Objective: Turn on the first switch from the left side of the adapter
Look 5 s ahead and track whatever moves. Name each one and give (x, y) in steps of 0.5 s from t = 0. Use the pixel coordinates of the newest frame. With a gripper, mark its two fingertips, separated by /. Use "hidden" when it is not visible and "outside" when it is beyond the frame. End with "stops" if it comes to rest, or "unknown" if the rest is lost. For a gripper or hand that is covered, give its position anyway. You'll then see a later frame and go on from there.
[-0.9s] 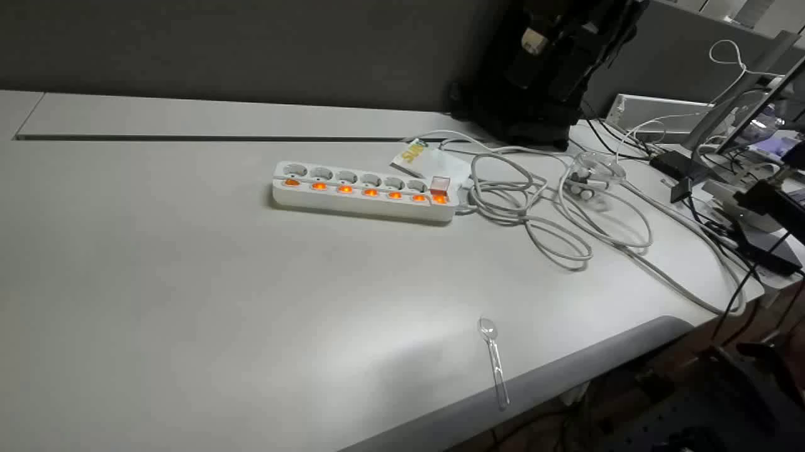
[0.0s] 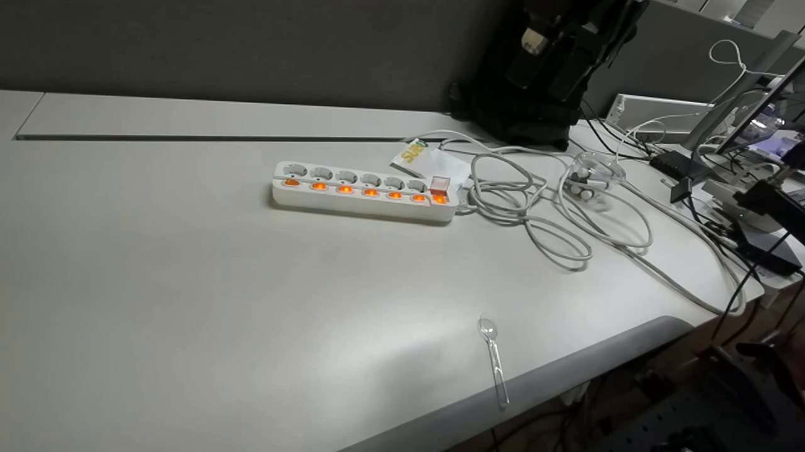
gripper: (555, 92)/(520, 80) (546, 90)/(510, 79) (487, 98)/(437, 93) (430, 134)/(375, 128) (369, 136)/(325, 128) (324, 138)/(311, 135) (304, 155)/(303, 155) (303, 169)/(303, 169) (300, 181)/(299, 181) (287, 177)/(286, 177) (282, 176)/(282, 176)

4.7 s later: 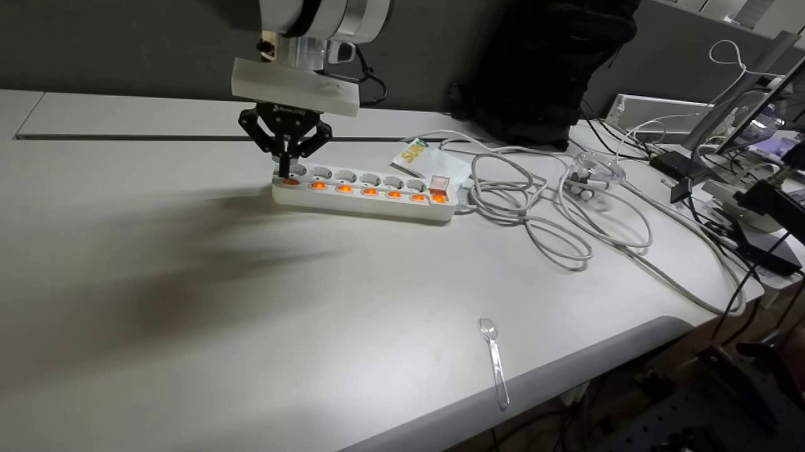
gripper: (284, 176)/(283, 176) (282, 176)/(281, 176) (278, 177)/(278, 177) (260, 172)/(260, 172) (292, 163)/(291, 163) (307, 177)/(307, 177) (307, 185)/(307, 185) (297, 179)/(297, 179) (293, 180)/(292, 180) stops

